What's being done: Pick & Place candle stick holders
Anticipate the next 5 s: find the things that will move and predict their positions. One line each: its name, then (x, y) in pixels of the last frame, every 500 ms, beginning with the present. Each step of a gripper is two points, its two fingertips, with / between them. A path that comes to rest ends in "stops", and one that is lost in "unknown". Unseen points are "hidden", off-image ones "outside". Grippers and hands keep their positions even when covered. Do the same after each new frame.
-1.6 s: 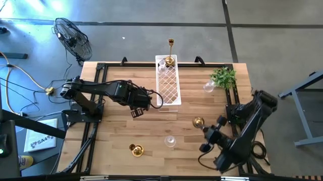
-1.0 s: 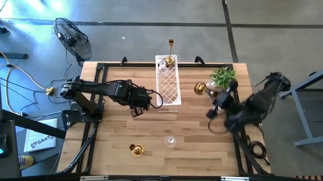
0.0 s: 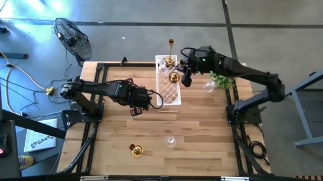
robot's right gripper: (175, 69)/(175, 68) (173, 66)/(173, 66) (171, 67)/(171, 67) (171, 66)/(171, 66) (170, 66)/(171, 66) (171, 66)/(171, 65) (171, 67)/(171, 66) (170, 70)/(172, 65) (173, 71)/(176, 65) (184, 78)/(186, 71) (199, 85)/(203, 78)

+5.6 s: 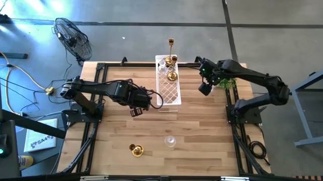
clear stemmed glass: (209, 86) (209, 86) (209, 86) (209, 86) (209, 86) (209, 86) (207, 93) (204, 100) (198, 110) (190, 119) (184, 122)
robot's left gripper: (136, 94)/(137, 100) (137, 94)/(139, 100) (137, 94)/(139, 100) (138, 94)/(139, 100) (138, 95)/(140, 100) (139, 95)/(141, 101) (139, 96)/(141, 101) (147, 97)/(148, 103) (160, 104)/(160, 110) (174, 115)/(172, 121) (176, 114)/(176, 121)
robot's right gripper: (204, 88)/(209, 82) (206, 87)/(211, 82) (206, 86)/(211, 82) (205, 88)/(210, 84) (207, 86)/(208, 85) (208, 86)/(208, 86) (207, 89)/(208, 88) (207, 97)/(207, 96) (203, 107)/(203, 106) (195, 116)/(195, 115) (187, 121)/(187, 120)

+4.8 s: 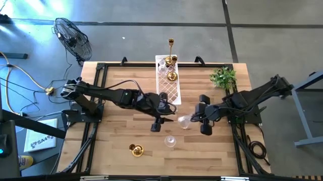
clear stemmed glass: (186, 121) (180, 123) (179, 123) (179, 124) (179, 124) (180, 124) (180, 122) (180, 121) (181, 118) (181, 121) (178, 116)
robot's left gripper: (175, 114)/(174, 120) (178, 115)/(179, 120) (181, 115)/(181, 120) (183, 117)/(182, 122) (186, 116)/(185, 122) (186, 117)/(185, 122) (186, 117)/(186, 121) (186, 116)/(186, 119) (186, 115)/(186, 119) (186, 116)/(186, 120) (184, 111)/(184, 115)
robot's right gripper: (192, 119)/(192, 118) (185, 121)/(185, 120) (184, 120)/(184, 119) (184, 121)/(183, 120) (184, 121)/(184, 121) (184, 120)/(184, 119) (184, 119)/(184, 119) (183, 120)/(183, 116) (183, 118)/(183, 112) (185, 121)/(184, 115) (189, 121)/(189, 114)

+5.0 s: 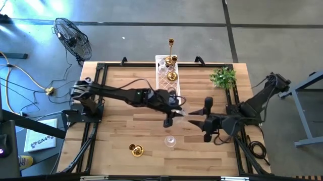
clear stemmed glass: (178, 116) (168, 97) (164, 86) (162, 82) stops
robot's left gripper: (184, 111)/(184, 115) (172, 92)/(172, 96) (167, 79)/(168, 83) (163, 76)/(164, 80) (165, 76)/(165, 80) stops
robot's right gripper: (189, 121)/(189, 114) (192, 122)/(193, 115) (193, 131)/(193, 125) stops

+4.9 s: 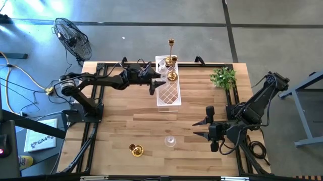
short gold candlestick holder: (136, 150) (136, 150) (136, 150) (136, 150) (136, 150) (136, 150) (136, 150) (136, 149) (135, 142) (138, 138) (147, 131)
robot's left gripper: (165, 77)/(166, 82) (161, 73)/(162, 79) (147, 79)/(145, 85) (126, 109)/(122, 115) (126, 138)/(122, 145) (133, 144)/(129, 151) (136, 147)/(132, 154) (138, 144)/(136, 151) (139, 144)/(138, 145) (141, 141)/(141, 141) (148, 135)/(148, 135)
robot's right gripper: (194, 133)/(193, 126) (194, 133)/(193, 126) (196, 141)/(194, 135) (196, 141)/(194, 134) (196, 140)/(194, 133) (196, 140)/(194, 133) (196, 140)/(194, 133) (196, 140)/(194, 133) (196, 140)/(194, 133) (196, 139)/(194, 132) (190, 130)/(190, 124)

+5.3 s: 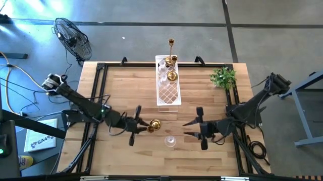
short gold candlestick holder: (154, 126) (161, 124) (164, 121) (166, 120) (166, 120) (166, 119) (165, 118) (165, 118) (166, 116) (170, 113) (178, 106)
robot's left gripper: (154, 129)/(154, 129) (158, 125)/(158, 125) (164, 119)/(164, 119) (164, 120)/(163, 120) (163, 120)/(163, 120) (164, 120)/(163, 120) (164, 120)/(164, 120) (164, 120)/(164, 120) (165, 116)/(164, 120) (163, 115)/(163, 119) (159, 121)/(158, 125)
robot's right gripper: (184, 132)/(183, 126) (181, 125)/(181, 119) (172, 124)/(172, 118) (166, 122)/(166, 116) (165, 122)/(165, 115) (165, 122)/(164, 115) (164, 120)/(163, 114) (164, 118)/(164, 117) (164, 118)/(164, 117) (169, 114)/(169, 113) (181, 101)/(181, 100)

